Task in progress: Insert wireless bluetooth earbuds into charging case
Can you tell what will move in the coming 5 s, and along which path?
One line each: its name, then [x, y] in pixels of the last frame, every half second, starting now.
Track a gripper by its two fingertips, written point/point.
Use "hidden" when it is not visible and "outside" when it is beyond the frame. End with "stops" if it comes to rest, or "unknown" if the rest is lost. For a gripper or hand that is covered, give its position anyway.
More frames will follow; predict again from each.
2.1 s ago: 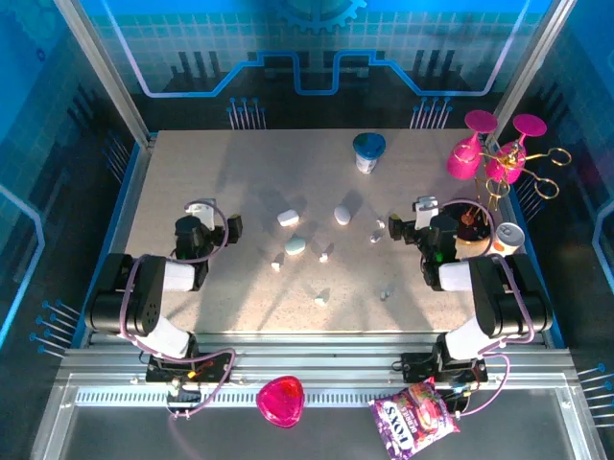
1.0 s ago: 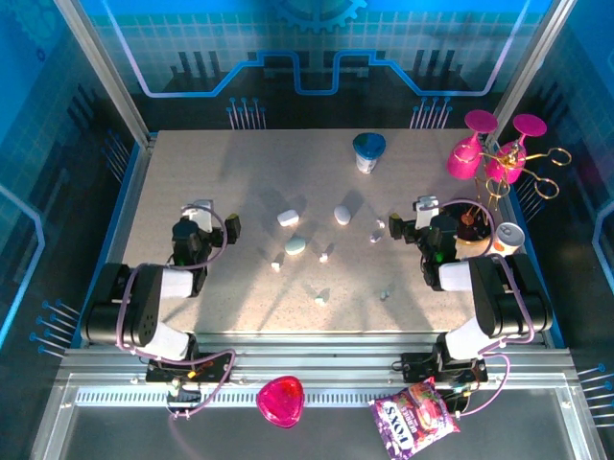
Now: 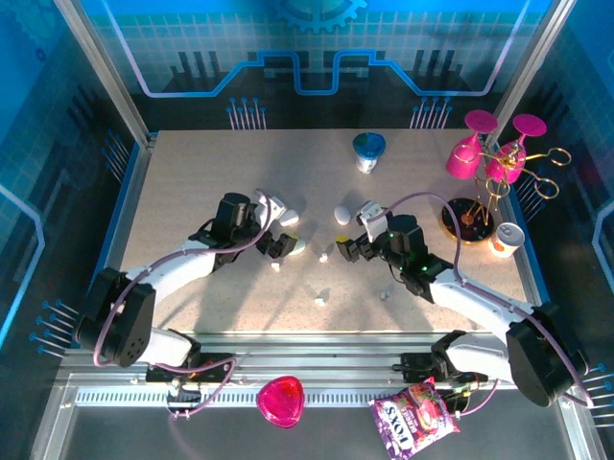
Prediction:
mint green charging case: [296, 246] [296, 246] [296, 246] [298, 245] [312, 244] [324, 247] [329, 251] [332, 240] [335, 223] stops
left gripper: [296, 237]/[268, 213] [301, 253]/[285, 228] [298, 257]/[289, 236] [300, 253]/[293, 237] [312, 255]/[307, 236] [323, 260]/[319, 238] [328, 265]/[323, 239] [331, 260]/[321, 226] [335, 248]/[323, 212] [337, 239]/[325, 209] [334, 233]/[323, 210]
right gripper: [338, 238]/[369, 215] [338, 246]/[370, 222] [339, 248]/[372, 225] [343, 251]/[375, 232] [346, 246]/[372, 244] [340, 243]/[355, 251] [332, 245]/[336, 253] [335, 234]/[340, 244] [341, 218]/[345, 230] stops

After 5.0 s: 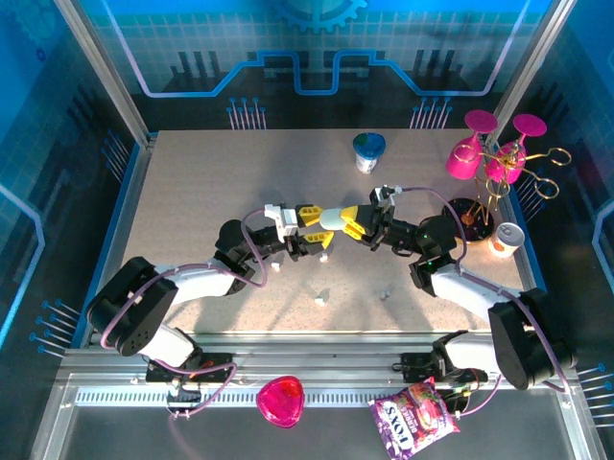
mint green charging case: [333, 219] [332, 220] [332, 220] [332, 220] [333, 219] [333, 218] [332, 219] [330, 223] [327, 227] [324, 232] [324, 233]
left gripper: [334, 233]/[323, 210] [335, 234]/[325, 210] [335, 234]/[327, 210] [336, 234]/[327, 210] [337, 232]/[325, 209] [338, 233]/[326, 208] [337, 233]/[327, 209] [334, 236]/[325, 214] [331, 240]/[322, 220] [327, 243]/[319, 226] [327, 245]/[319, 227]
right gripper: [340, 214]/[342, 228] [339, 214]/[342, 228] [339, 215]/[342, 229] [339, 214]/[342, 229] [339, 213]/[342, 228] [340, 213]/[342, 228] [339, 214]/[342, 228] [338, 221]/[346, 224] [337, 230]/[351, 219] [337, 240]/[356, 214] [334, 237]/[355, 209]

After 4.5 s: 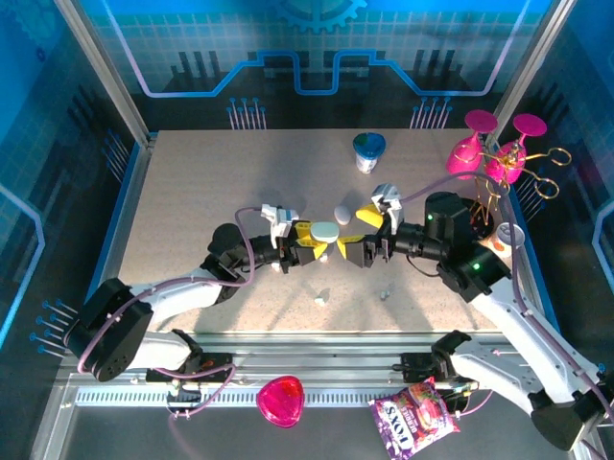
mint green charging case: [324, 232] [324, 233] [323, 235] [323, 236] [323, 238] [322, 240] stops
left gripper: [327, 243]/[319, 226] [327, 245]/[319, 227] [326, 247]/[318, 229] [326, 249]/[318, 230] [326, 250]/[317, 232] [325, 252]/[317, 234] [324, 256]/[316, 237] [323, 260]/[316, 241] stops
right gripper: [337, 240]/[356, 214] [334, 237]/[355, 209] [331, 234]/[353, 205] [330, 238]/[352, 207] [330, 239]/[350, 208] [332, 230]/[354, 201] [333, 225]/[354, 200] [331, 232]/[339, 216] [330, 232]/[334, 225] stops

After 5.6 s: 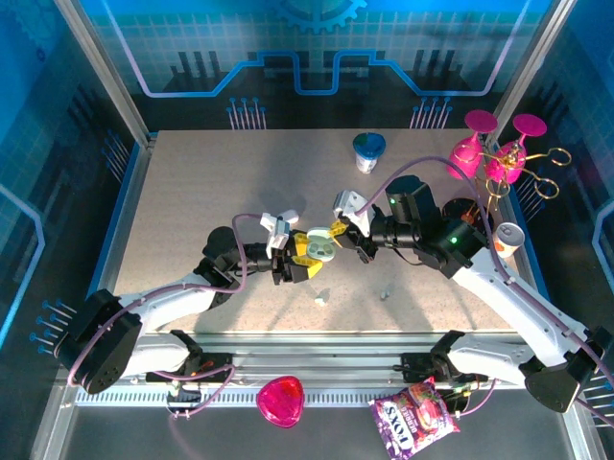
mint green charging case: [320, 245] [320, 245] [319, 245] [320, 246] [321, 247] [316, 248] [314, 248] [312, 249] [308, 251] stops
left gripper: [323, 262]/[315, 240] [323, 262]/[315, 240] [322, 262]/[315, 240] [323, 263]/[315, 241] [324, 264]/[316, 243] [319, 264]/[310, 243] [317, 265]/[308, 244] [315, 266]/[306, 245] [312, 268]/[302, 246] stops
right gripper: [328, 234]/[330, 230] [328, 234]/[330, 230] [327, 234]/[329, 230] [328, 238]/[335, 222] [328, 242]/[341, 214] [371, 238]/[395, 225] [378, 277]/[406, 267] [364, 291]/[392, 282] [333, 292]/[355, 281] [315, 296]/[333, 285] [315, 301]/[331, 291]

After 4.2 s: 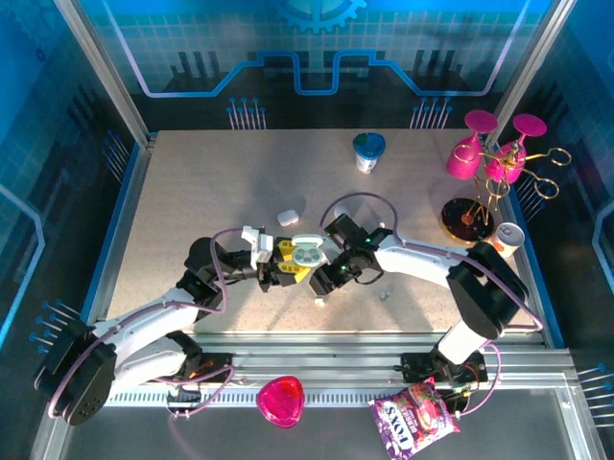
mint green charging case: [307, 252] [307, 252] [307, 253] [307, 253] [307, 251] [305, 242] [304, 233] [302, 224] [301, 216] stops
left gripper: [311, 268]/[301, 246] [311, 269]/[301, 247] [311, 269]/[301, 247] [311, 269]/[301, 247] [311, 267]/[301, 246] [311, 257]/[299, 237] [310, 248]/[297, 229] [309, 238]/[294, 220] [307, 230]/[292, 213] stops
right gripper: [316, 292]/[335, 282] [315, 298]/[332, 288] [315, 303]/[330, 293] [315, 307]/[327, 298] [317, 303]/[324, 297] [316, 289]/[323, 283] [309, 266]/[315, 260] [302, 243]/[307, 238] [295, 225]/[300, 219] stops

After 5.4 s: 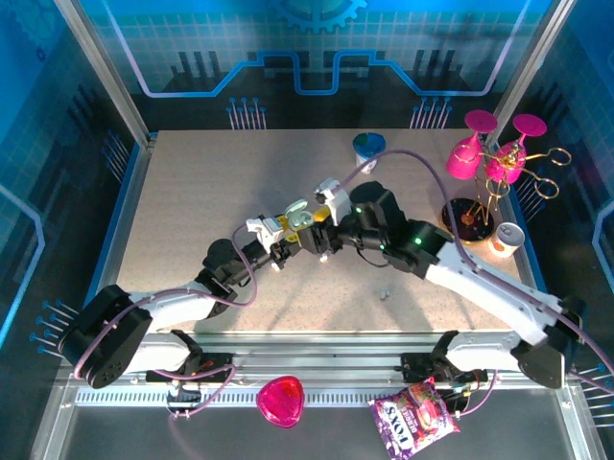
left gripper: [305, 230]/[291, 213] [306, 232]/[290, 215] [307, 238]/[291, 219] [307, 238]/[291, 220] [306, 239]/[291, 220] stops
right gripper: [298, 233]/[314, 216] [367, 257]/[388, 250] [366, 285]/[386, 279] [368, 292]/[387, 287] [370, 300]/[388, 295] [368, 301]/[386, 295] [364, 288]/[382, 282] [366, 289]/[384, 283] [370, 294]/[387, 288] stops

